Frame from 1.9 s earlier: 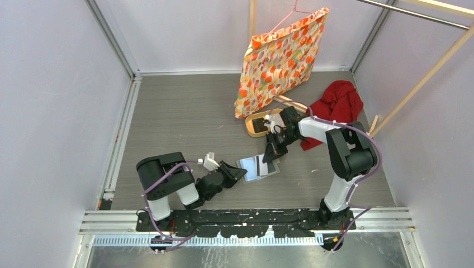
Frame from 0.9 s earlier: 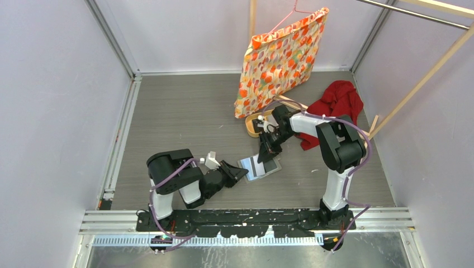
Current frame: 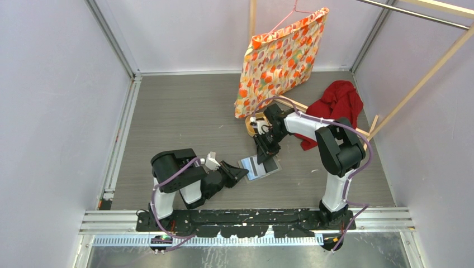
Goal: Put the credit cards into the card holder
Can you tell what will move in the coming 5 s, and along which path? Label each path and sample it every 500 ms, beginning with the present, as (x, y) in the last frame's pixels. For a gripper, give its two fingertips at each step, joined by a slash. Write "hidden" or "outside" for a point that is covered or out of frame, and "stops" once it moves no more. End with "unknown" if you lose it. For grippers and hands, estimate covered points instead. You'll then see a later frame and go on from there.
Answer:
robot's left gripper: (247, 171)/(248, 170) (249, 171)/(250, 170) (248, 171)/(250, 169) (249, 171)/(250, 169) (248, 171)/(250, 169) (242, 172)/(245, 168) (233, 174)/(243, 170) (224, 169)/(239, 166) (238, 170)/(248, 167) stops
robot's right gripper: (259, 163)/(262, 162) (254, 163)/(257, 162) (259, 156)/(260, 156) (261, 164)/(261, 164) (258, 165)/(258, 165) (259, 157)/(259, 157) (255, 168)/(256, 167) (252, 167)/(253, 167) (254, 164)/(254, 164) (254, 168)/(255, 168) (254, 168)/(255, 168)

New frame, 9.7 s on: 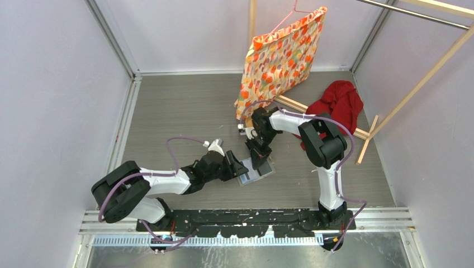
robot's left gripper: (240, 173)/(247, 170) (240, 172)/(247, 170) (241, 172)/(247, 169) (240, 172)/(246, 170) (240, 173)/(246, 170) (241, 172)/(246, 170) (246, 171)/(247, 171) (248, 169)/(249, 168) (246, 166)/(248, 165) (246, 167)/(249, 166) (231, 164)/(243, 161)
robot's right gripper: (254, 169)/(254, 168) (254, 169)/(254, 168) (254, 169)/(254, 168) (254, 169)/(254, 168) (254, 169)/(254, 168) (254, 169)/(255, 168) (254, 168)/(255, 168) (255, 164)/(256, 164) (263, 149)/(264, 149) (267, 148)/(269, 146) (270, 156)/(272, 153)

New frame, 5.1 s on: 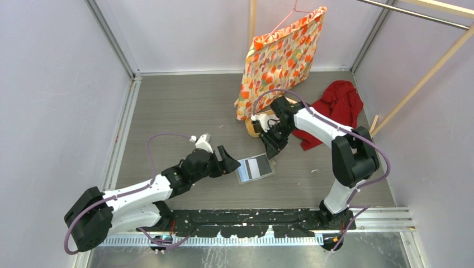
white card with black stripe: (253, 168) (254, 168) (256, 167) (260, 167) stops
robot's left gripper: (226, 167)/(239, 163) (231, 175)/(243, 169) (239, 173)/(250, 165) (245, 171)/(254, 166) (247, 166)/(256, 161) (235, 165)/(243, 162) (246, 171)/(249, 170) (245, 172)/(247, 171) (247, 166)/(253, 164) (252, 171)/(261, 166) (255, 171)/(262, 167)
robot's right gripper: (268, 158)/(271, 155) (266, 163)/(267, 162) (270, 163)/(270, 162) (270, 163)/(270, 162) (269, 163)/(270, 162) (269, 163)/(270, 162) (268, 163)/(268, 162) (264, 163)/(265, 163) (264, 161)/(264, 161) (264, 165)/(265, 165) (265, 166)/(266, 166)

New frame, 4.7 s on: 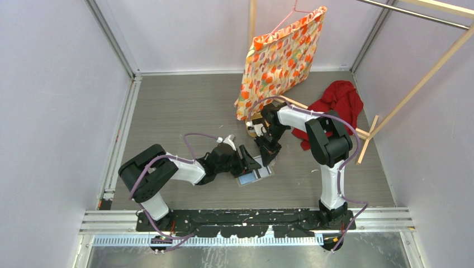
white card with black stripe: (261, 168) (262, 167) (263, 167) (263, 167) (258, 165) (255, 160) (254, 155) (257, 155) (259, 157) (257, 162) (257, 165)
robot's left gripper: (252, 171)/(261, 166) (256, 171)/(261, 168) (257, 168)/(260, 166) (259, 168)/(259, 168) (255, 168)/(256, 168) (253, 161)/(253, 161) (252, 157)/(252, 157) (238, 160)/(243, 160) (241, 168)/(244, 168) (244, 172)/(246, 171) (244, 172)/(246, 171)
robot's right gripper: (264, 166)/(265, 165) (266, 166)/(267, 166) (266, 166)/(266, 166) (266, 166)/(266, 166) (265, 154)/(267, 152) (260, 157)/(264, 151) (256, 157)/(257, 156) (258, 156)/(258, 156) (261, 159)/(261, 159) (259, 163)/(259, 163) (258, 167)/(258, 167)

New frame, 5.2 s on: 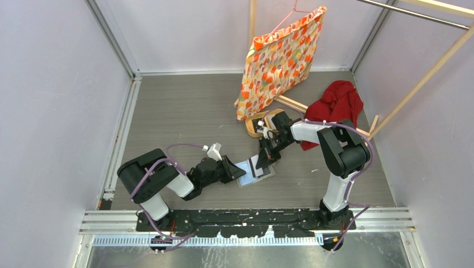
open grey card holder: (254, 171) (254, 171) (254, 171) (252, 171) (251, 171) (252, 172) (251, 173) (251, 174) (250, 176) stops
white card with black stripe: (257, 166) (256, 168) (256, 170) (251, 169) (248, 170) (249, 171) (247, 173) (247, 176) (247, 178) (247, 179) (245, 182)
robot's left gripper: (243, 172)/(245, 171) (243, 171)/(244, 170) (243, 171)/(245, 170) (242, 171)/(245, 170) (236, 169)/(240, 168) (227, 170)/(233, 170) (224, 175)/(231, 173) (226, 177)/(234, 172) (229, 176)/(237, 171) (224, 180)/(233, 173) (230, 181)/(238, 174)
robot's right gripper: (257, 168)/(257, 168) (258, 170)/(258, 170) (256, 172)/(256, 172) (252, 170)/(253, 170) (248, 172)/(250, 172) (249, 173)/(253, 171) (245, 179)/(251, 175) (245, 180)/(252, 174) (243, 185)/(249, 179) (244, 182)/(251, 176) (242, 188)/(247, 183)

